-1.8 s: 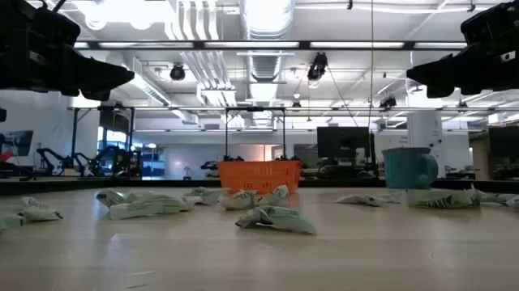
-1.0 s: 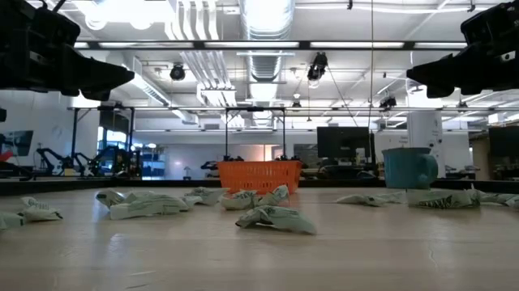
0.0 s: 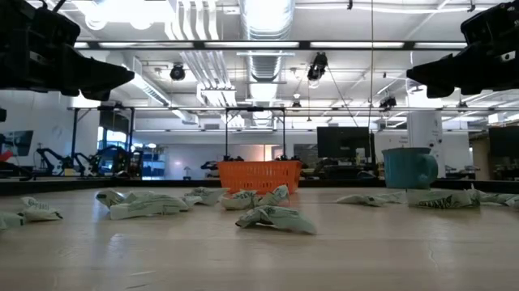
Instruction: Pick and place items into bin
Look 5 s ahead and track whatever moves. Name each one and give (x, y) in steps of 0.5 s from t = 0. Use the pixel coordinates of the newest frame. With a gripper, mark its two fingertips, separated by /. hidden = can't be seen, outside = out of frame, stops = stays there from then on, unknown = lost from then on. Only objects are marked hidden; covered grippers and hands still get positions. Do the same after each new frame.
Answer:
robot's left gripper: (132, 86)/(126, 84) (132, 86)/(126, 84) (133, 78)/(127, 76) (135, 71)/(130, 68) (137, 67)/(138, 65) (140, 83)/(141, 79) (132, 73)/(122, 69) (150, 75)/(141, 73) (163, 106)/(157, 105) (135, 136)/(127, 137) (140, 169)/(128, 173)
robot's right gripper: (412, 73)/(407, 75) (412, 73)/(407, 75) (411, 71)/(407, 75) (411, 72)/(408, 77) (402, 87)/(399, 89) (404, 96)/(401, 98) (404, 116)/(400, 117) (408, 119)/(403, 120) (404, 114)/(398, 115) (397, 112)/(391, 113) (399, 122)/(393, 123)

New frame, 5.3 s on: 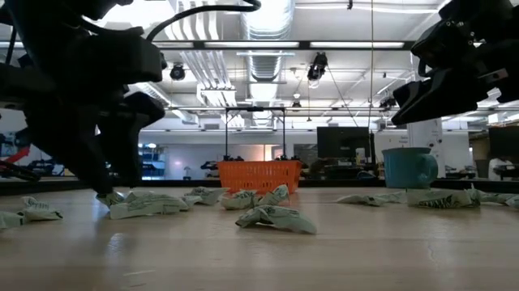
white printed snack packet: (111, 198) (114, 197) (159, 164) (203, 130) (232, 130) (252, 152) hidden hidden hidden hidden hidden
robot's left gripper: (133, 183)/(110, 189) (122, 200)/(103, 206) (124, 194)/(123, 194) (188, 123)/(188, 123) (228, 129)/(228, 129) (243, 153)/(243, 153) (243, 145)/(242, 150) (227, 118)/(223, 122) (194, 91)/(189, 94) stops
robot's right gripper: (399, 121)/(393, 123) (400, 123)/(394, 125) (401, 125)/(395, 126) (396, 122)/(391, 123) (392, 120)/(387, 121) (391, 120)/(386, 121) (392, 130)/(387, 131) (377, 166)/(372, 166) (371, 183)/(364, 180) (392, 196)/(383, 192) (394, 203)/(390, 201)

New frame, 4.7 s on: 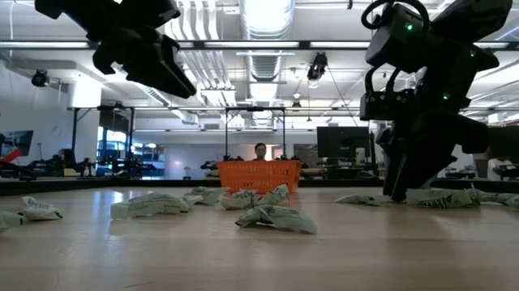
white printed snack packet: (392, 197) (384, 195) (337, 154) (299, 149) (268, 145) hidden hidden hidden hidden hidden hidden
robot's left gripper: (192, 91)/(188, 94) (192, 91)/(187, 94) (192, 91)/(187, 94) (192, 92)/(187, 94) (191, 93)/(187, 95) (191, 107)/(187, 110) (190, 149)/(181, 154) (199, 176)/(191, 183) (201, 181)/(193, 189) (199, 185)/(194, 190) (196, 187)/(196, 187)
robot's right gripper: (395, 201)/(387, 197) (391, 199)/(391, 199) (342, 156)/(342, 156) (284, 117)/(284, 117) (265, 147)/(266, 147) (268, 138)/(269, 135) (304, 109)/(299, 109) (343, 75)/(335, 78) (347, 65)/(339, 68) stops

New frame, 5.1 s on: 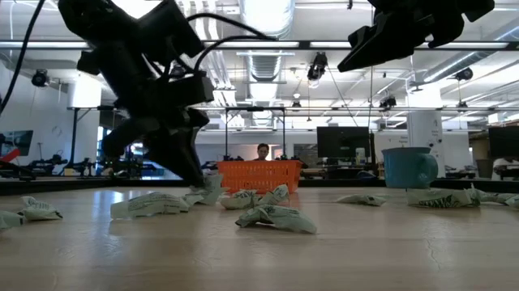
white printed snack packet: (208, 184) (238, 146) (254, 124) hidden hidden hidden hidden hidden hidden hidden hidden
white printed snack packet: (438, 199) (438, 199) (438, 199) (438, 199) (438, 199) (438, 199) (438, 199) (438, 199) (436, 198) (410, 178) (354, 141)
white printed snack packet: (457, 196) (457, 196) (457, 196) (457, 196) (457, 196) (457, 196) (457, 196) (457, 196) (455, 196) (450, 195) (447, 195)
robot's left gripper: (200, 180)/(200, 180) (238, 134)/(238, 134) (243, 123)/(243, 124) (241, 124)/(243, 129) (232, 129)/(232, 134) (220, 98)/(220, 101) (217, 105)/(216, 108) stops
robot's right gripper: (345, 68)/(340, 70) (345, 68)/(340, 70) (345, 69)/(341, 71) (355, 81)/(350, 83) (372, 133)/(367, 136) (397, 163)/(389, 165) (408, 164)/(402, 164) (416, 185)/(409, 183) (419, 197)/(411, 194) (407, 191)/(407, 191) (335, 127)/(335, 127)

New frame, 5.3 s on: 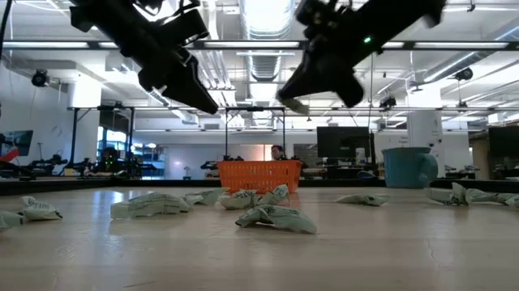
white printed snack packet: (293, 104) (284, 126) (277, 143) hidden hidden hidden hidden hidden hidden hidden hidden
white printed snack packet: (200, 196) (200, 196) (200, 196) (200, 196) (200, 196) (200, 196) (200, 196) (202, 194) (204, 191) (221, 160) (239, 128)
robot's left gripper: (213, 108)/(212, 111) (206, 115)/(204, 118) (205, 115)/(204, 118) (193, 127)/(190, 128) (167, 164)/(161, 166) (190, 148)/(187, 155) (197, 176)/(194, 182) (195, 190)/(191, 194) (192, 194)/(191, 195) (212, 159)/(212, 159) (240, 121)/(240, 121)
robot's right gripper: (281, 97)/(281, 97) (277, 121)/(277, 121) (269, 138)/(269, 138) (275, 123)/(274, 120) (323, 100)/(316, 101) (332, 95)/(326, 97) (331, 98)/(325, 99) (332, 99)/(326, 100) (332, 99)/(327, 100) (334, 102)/(330, 103) (341, 110)/(338, 112)

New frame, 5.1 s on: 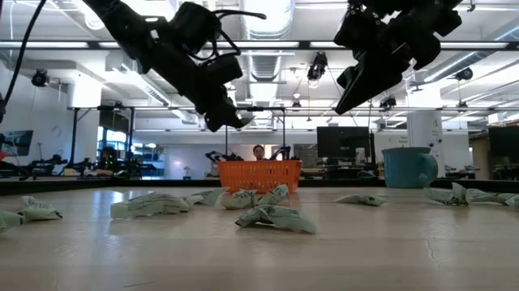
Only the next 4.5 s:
white printed snack packet: (447, 195) (447, 195) (447, 195) (447, 195) (447, 195) (447, 195) (434, 188) (421, 182) (409, 175) (336, 145)
robot's left gripper: (236, 123)/(236, 123) (235, 122)/(237, 127) (227, 125)/(228, 130) (225, 114)/(226, 119) (220, 120)/(220, 126) (205, 120)/(204, 124) (203, 111)/(202, 116) stops
robot's right gripper: (342, 110)/(339, 112) (342, 110)/(339, 112) (372, 140)/(368, 142) (378, 168)/(371, 171) (412, 168)/(405, 172) (426, 171)/(419, 174) (433, 192)/(428, 192) (436, 200)/(432, 199) (389, 175)/(389, 175) (318, 136)/(318, 136)

